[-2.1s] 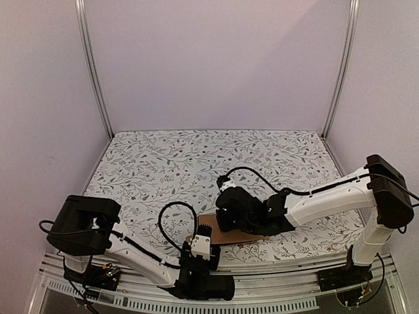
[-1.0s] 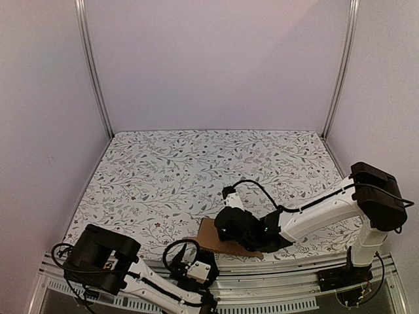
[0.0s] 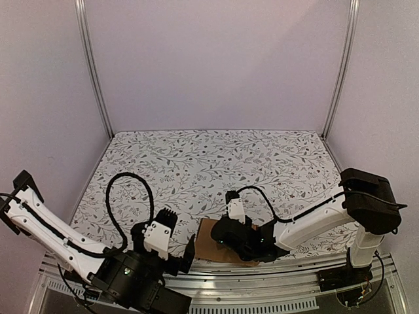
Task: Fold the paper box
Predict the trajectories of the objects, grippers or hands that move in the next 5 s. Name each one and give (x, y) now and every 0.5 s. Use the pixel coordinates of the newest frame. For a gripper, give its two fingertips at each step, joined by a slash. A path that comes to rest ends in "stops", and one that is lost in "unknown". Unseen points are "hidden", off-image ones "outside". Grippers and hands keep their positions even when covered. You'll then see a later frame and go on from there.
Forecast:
brown cardboard box: (225, 243) (227, 244) (229, 246) (229, 246) (228, 246) (227, 247) (226, 245) (220, 237) (208, 218) stops
robot's left gripper: (157, 219)/(193, 235) (167, 212)/(196, 227) (187, 213)/(209, 220) (195, 231)/(209, 234) (203, 229)/(210, 231) (204, 228)/(209, 229) (204, 226)/(208, 227) (196, 223)/(200, 223) (180, 214)/(186, 213) (177, 211)/(183, 210) (171, 216)/(186, 214)
robot's right gripper: (223, 218)/(223, 218) (224, 219)/(224, 219) (225, 221)/(225, 221) (225, 221)/(225, 221) (229, 220)/(232, 219) (252, 225)/(264, 222) (251, 242)/(262, 243) (244, 233)/(251, 236) (227, 208)/(232, 210) (222, 202)/(226, 202) (224, 204)/(227, 204)

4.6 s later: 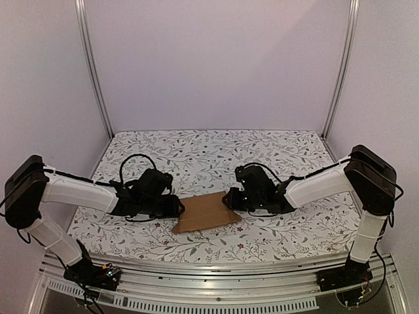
brown cardboard box: (206, 213) (208, 217) (210, 221) (212, 222) (212, 222) (213, 222) (211, 217) (208, 213) (199, 212) (192, 216) (185, 219)
robot's left gripper: (177, 211)/(185, 210) (171, 219)/(186, 216) (179, 226)/(193, 218) (186, 228)/(197, 218) (190, 229)/(198, 219) (194, 228)/(198, 221) (192, 227)/(196, 220) (186, 217)/(187, 209) (177, 214)/(176, 205) (171, 216)/(168, 206) (163, 216)/(156, 208)
robot's right gripper: (223, 202)/(226, 202) (224, 205)/(227, 205) (228, 209)/(230, 209) (233, 211)/(235, 211) (235, 212)/(236, 213) (237, 214)/(238, 214) (238, 214)/(247, 216) (241, 202)/(255, 192) (249, 216)/(257, 184) (246, 230)/(247, 192) (236, 238)/(233, 210)

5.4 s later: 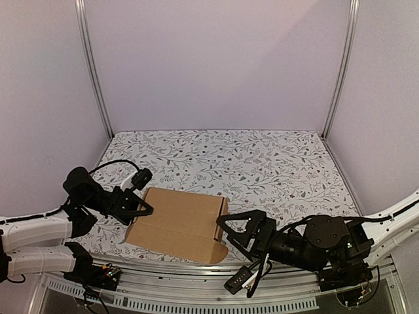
brown cardboard box: (179, 223) (179, 230) (180, 231) (182, 231) (192, 229) (203, 230) (204, 233) stops
robot's left gripper: (160, 218)/(152, 210) (160, 224)/(152, 217) (159, 226)/(152, 219) (160, 225)/(153, 218) (159, 220)/(155, 211) (139, 198)/(145, 193) (141, 207)/(151, 207) (152, 214)/(166, 219) (162, 222)/(166, 224) (168, 224)/(169, 224) (172, 226)/(172, 226)
robot's right gripper: (227, 237)/(217, 221) (216, 236)/(203, 225) (210, 235)/(202, 228) (210, 235)/(203, 227) (221, 240)/(219, 226) (231, 247)/(232, 230) (231, 248)/(232, 231) (226, 249)/(226, 234) (224, 247)/(225, 233) (225, 248)/(226, 233) (225, 251)/(227, 237)

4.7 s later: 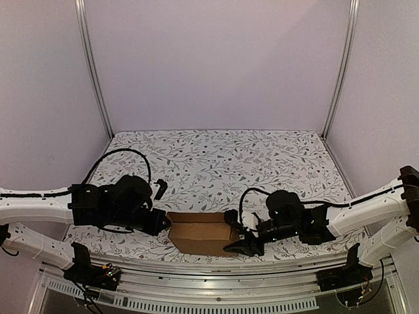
brown cardboard box: (203, 234) (205, 235) (206, 236) (209, 238) (216, 240) (219, 239) (220, 241) (221, 243) (220, 246) (218, 249) (217, 252)
robot's left gripper: (170, 224)/(170, 224) (173, 226)/(173, 226) (176, 224)/(176, 224) (176, 229)/(176, 229) (186, 235)/(186, 235) (186, 246)/(186, 246) (186, 247)/(187, 247) (185, 245)/(185, 245) (183, 240)/(183, 240) stops
robot's right gripper: (224, 249)/(226, 234) (224, 251)/(227, 237) (224, 251)/(227, 237) (224, 251)/(227, 237) (222, 247)/(233, 221) (237, 234)/(249, 208) (248, 232)/(260, 207) (246, 230)/(258, 205) (247, 230)/(259, 206) (247, 229)/(261, 209) (248, 228)/(258, 213)

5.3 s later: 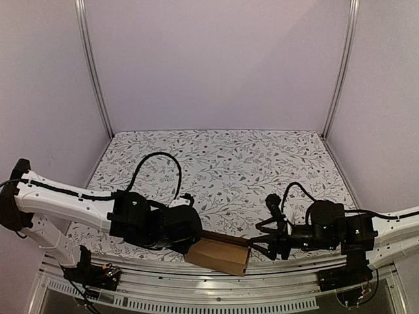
robot's right gripper: (247, 242)/(256, 227) (247, 246)/(258, 233) (247, 252)/(257, 244) (243, 253)/(248, 249) (243, 251)/(245, 250) (246, 248)/(246, 248) (246, 247)/(246, 247) (248, 244)/(248, 244) (252, 241)/(252, 241) stops

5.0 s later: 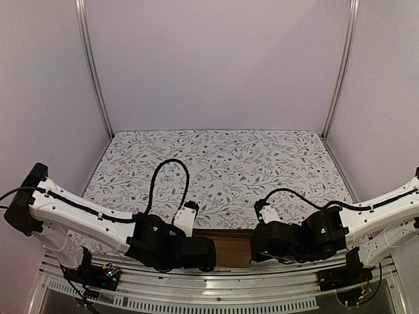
brown cardboard box: (220, 248) (222, 249) (222, 250) (222, 251) (220, 250) (218, 249) (213, 248) (205, 245) (201, 246) (198, 249) (196, 264)
robot's left gripper: (190, 239)/(190, 239) (191, 239)/(192, 239) (192, 240)/(192, 240) (187, 240)/(193, 241) (183, 241)/(193, 244) (181, 249)/(186, 251) (185, 215)/(188, 215) (204, 216)/(205, 216) (207, 228)/(207, 228) (206, 230)/(206, 230) (204, 236)/(204, 236)
robot's right gripper: (251, 243)/(251, 243) (255, 247)/(255, 247) (254, 251)/(254, 251) (253, 251)/(253, 251) (252, 250)/(252, 250) (250, 248)/(250, 248) (244, 245)/(244, 245) (236, 240)/(236, 240) (233, 238)/(234, 238) (227, 241)/(242, 236) (226, 250)/(243, 242)

